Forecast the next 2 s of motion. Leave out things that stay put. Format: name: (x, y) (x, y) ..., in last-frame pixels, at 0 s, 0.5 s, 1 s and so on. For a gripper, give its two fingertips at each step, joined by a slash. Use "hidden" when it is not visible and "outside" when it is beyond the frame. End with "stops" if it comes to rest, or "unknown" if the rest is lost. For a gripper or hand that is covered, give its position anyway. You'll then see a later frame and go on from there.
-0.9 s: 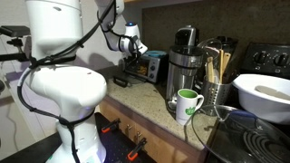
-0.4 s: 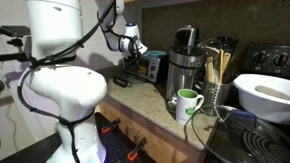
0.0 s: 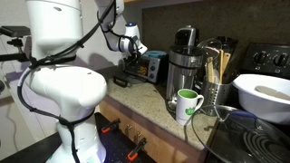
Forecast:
gripper: (139, 69)/(138, 62) (129, 66)/(125, 59) (133, 65)/(125, 59) stops

